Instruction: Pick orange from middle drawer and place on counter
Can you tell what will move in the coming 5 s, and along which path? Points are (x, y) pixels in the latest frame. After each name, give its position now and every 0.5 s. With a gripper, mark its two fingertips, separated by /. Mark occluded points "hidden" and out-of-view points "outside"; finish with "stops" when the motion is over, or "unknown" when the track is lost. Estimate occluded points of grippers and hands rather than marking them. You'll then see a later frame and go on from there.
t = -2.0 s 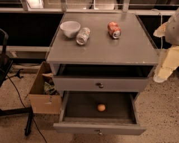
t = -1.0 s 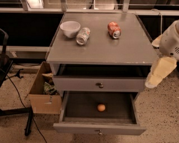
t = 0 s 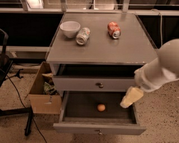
robot gripper: (123, 106)/(135, 72) (118, 112)/(130, 81) (118, 115)/(130, 85) (115, 122)/(127, 94) (112, 128)/(124, 103) (111, 128)/(122, 104) (110, 127)/(121, 103) (107, 123)/(118, 101) (103, 119)/(112, 101) (100, 115)/(108, 102) (99, 115)/(107, 101)

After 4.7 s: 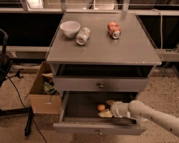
robot gripper: (99, 114)/(107, 102) (98, 115)/(107, 101) (98, 115)/(107, 100) (98, 116)/(107, 100) (97, 116)/(107, 101) (97, 116)/(106, 101) (96, 114)/(104, 102) (96, 112)/(102, 103) (97, 111)/(101, 103) stops

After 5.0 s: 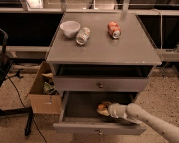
orange: (102, 108) (104, 105) (106, 102) (109, 97) (112, 87) (113, 86) (117, 76) (121, 63) (118, 54) (113, 47) (111, 44)
robot gripper: (98, 110)/(102, 103) (99, 108)/(104, 100) (101, 106)/(106, 97) (103, 101)/(108, 91) (106, 92)/(111, 81) (107, 91)/(112, 79) (110, 81)/(116, 69) (114, 69)/(120, 57) (111, 58)/(117, 48) (107, 50)/(113, 41) (105, 48)/(112, 39)

